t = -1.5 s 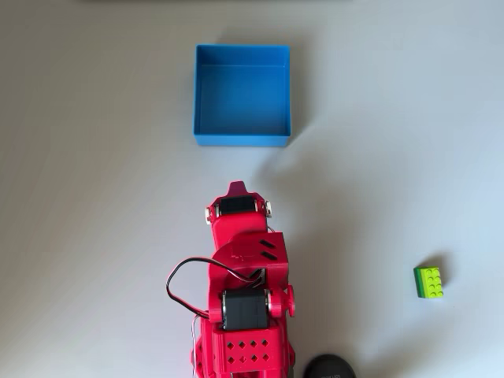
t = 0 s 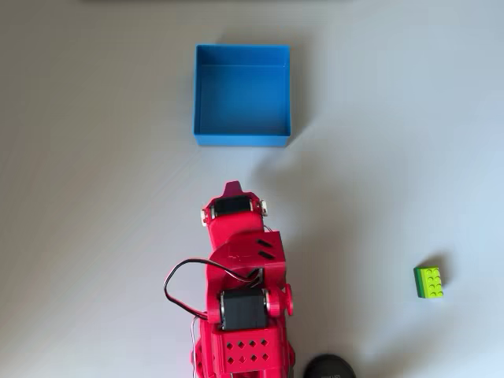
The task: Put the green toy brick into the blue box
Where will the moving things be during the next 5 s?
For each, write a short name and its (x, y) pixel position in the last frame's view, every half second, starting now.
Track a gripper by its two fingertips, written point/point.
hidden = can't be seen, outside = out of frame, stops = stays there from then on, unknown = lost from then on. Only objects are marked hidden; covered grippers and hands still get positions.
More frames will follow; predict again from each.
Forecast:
red robot gripper: (233, 191)/(234, 198) (277, 196)/(275, 204) (320, 201)/(316, 209) (378, 210)/(358, 230) (430, 240)/(397, 262) (447, 265)/(408, 283) (455, 282)/(412, 296) (456, 280)/(412, 294) (434, 269)/(408, 280) (409, 213)/(389, 228) (383, 156)/(370, 176)

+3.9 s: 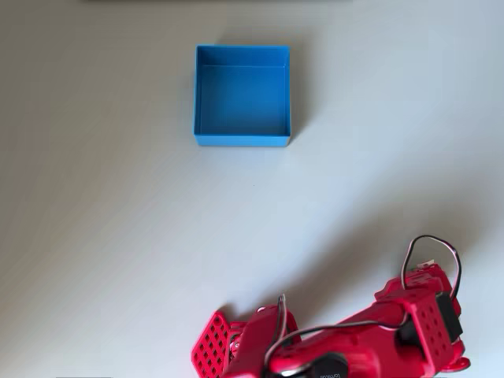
red robot gripper: (439, 280)/(412, 291) (414, 224)/(393, 238) (388, 168)/(374, 186) (322, 108)/(316, 131) (258, 78)/(259, 103) (244, 77)/(247, 101) (243, 72)/(247, 104) (239, 80)/(243, 116) (232, 97)/(236, 133) (225, 114)/(230, 151) (227, 138)/(231, 167)

